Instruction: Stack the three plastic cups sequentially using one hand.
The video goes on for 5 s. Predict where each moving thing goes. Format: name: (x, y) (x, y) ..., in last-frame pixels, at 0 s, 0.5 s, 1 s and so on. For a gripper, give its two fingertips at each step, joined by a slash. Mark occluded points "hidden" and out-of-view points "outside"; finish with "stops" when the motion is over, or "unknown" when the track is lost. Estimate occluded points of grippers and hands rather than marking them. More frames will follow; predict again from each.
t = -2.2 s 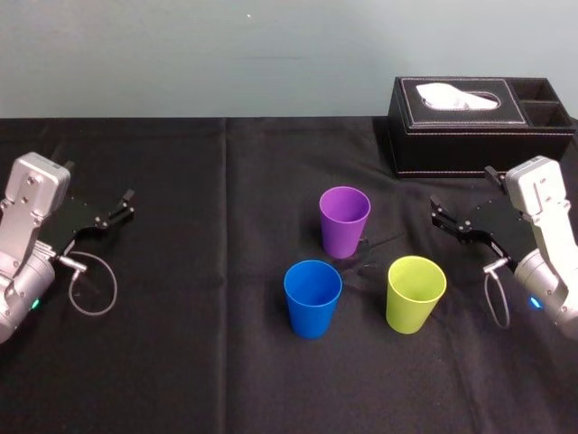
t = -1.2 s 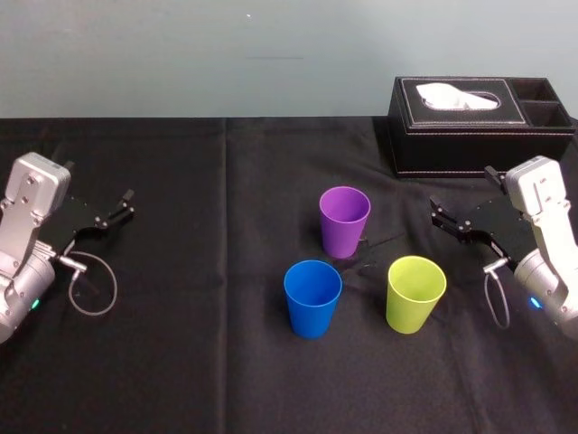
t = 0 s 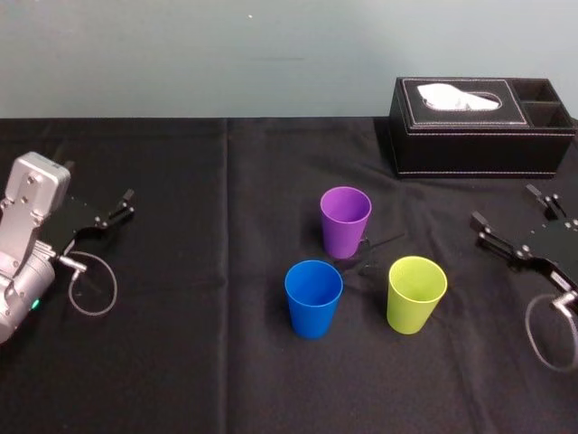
lime green plastic cup: (415, 293) (415, 293) (415, 293) (415, 293) (413, 293) (409, 292) (411, 293) (411, 293) (410, 294) (430, 268) (404, 225)
robot's right gripper: (474, 212)/(523, 189) (486, 271)/(522, 236) (462, 326)/(490, 282) (437, 329)/(464, 288) (409, 320)/(435, 278) (393, 312)/(420, 269) (384, 309)/(412, 267) (387, 303)/(408, 271) (388, 303)/(408, 271) (404, 273)/(430, 245) (391, 223)/(418, 195)

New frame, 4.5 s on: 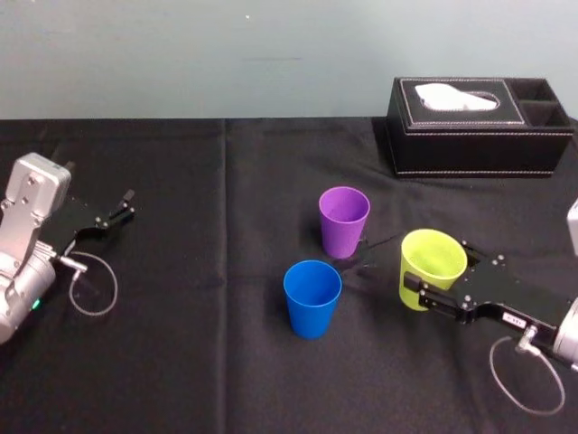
lime green plastic cup: (430, 268) (404, 225) (378, 183) (359, 172) (350, 175) (346, 185) (344, 201) (344, 212) stops
robot's right gripper: (404, 273)/(430, 245) (391, 223)/(418, 195) (354, 182)/(380, 156) (333, 173)/(358, 149) (327, 177)/(351, 154) (322, 188)/(346, 165) (322, 192)/(346, 170) (319, 195)/(351, 166) (321, 194)/(352, 165) (372, 226)/(397, 192) (381, 310)/(398, 262)

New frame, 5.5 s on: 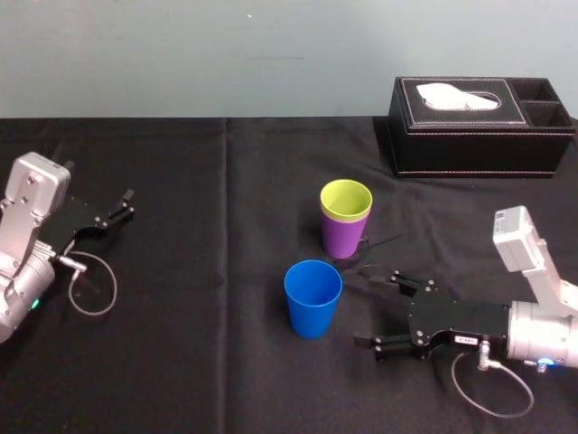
blue plastic cup: (312, 297) (312, 297) (312, 297) (312, 297) (312, 298) (314, 292) (334, 256) (356, 199) (351, 168) (352, 172) (349, 179)
robot's right gripper: (351, 333)/(367, 284) (334, 325)/(349, 277) (312, 318)/(326, 272) (295, 316)/(309, 270) (297, 310)/(307, 274) (297, 309)/(308, 275) (319, 264)/(336, 231) (341, 198)/(363, 169) (333, 171)/(354, 144) (334, 173)/(355, 148) (332, 182)/(352, 158)

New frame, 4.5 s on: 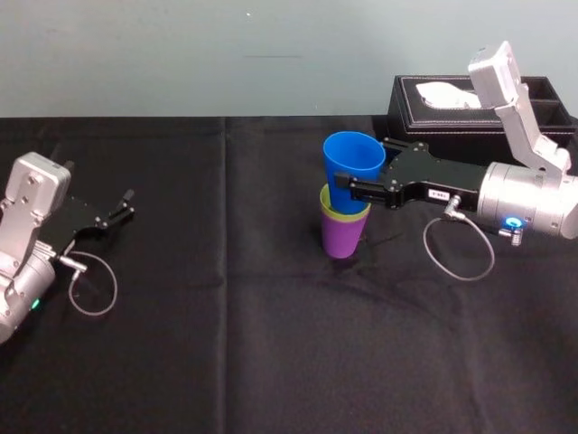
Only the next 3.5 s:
blue plastic cup: (352, 172) (349, 179) (348, 183) (347, 193) (345, 209) stops
robot's right gripper: (334, 173)/(355, 148) (332, 182)/(352, 158) (331, 185)/(352, 160) (329, 189)/(356, 156) (329, 189)/(357, 155) (382, 178)/(416, 148) (428, 192)/(467, 167) (432, 206)/(471, 183)

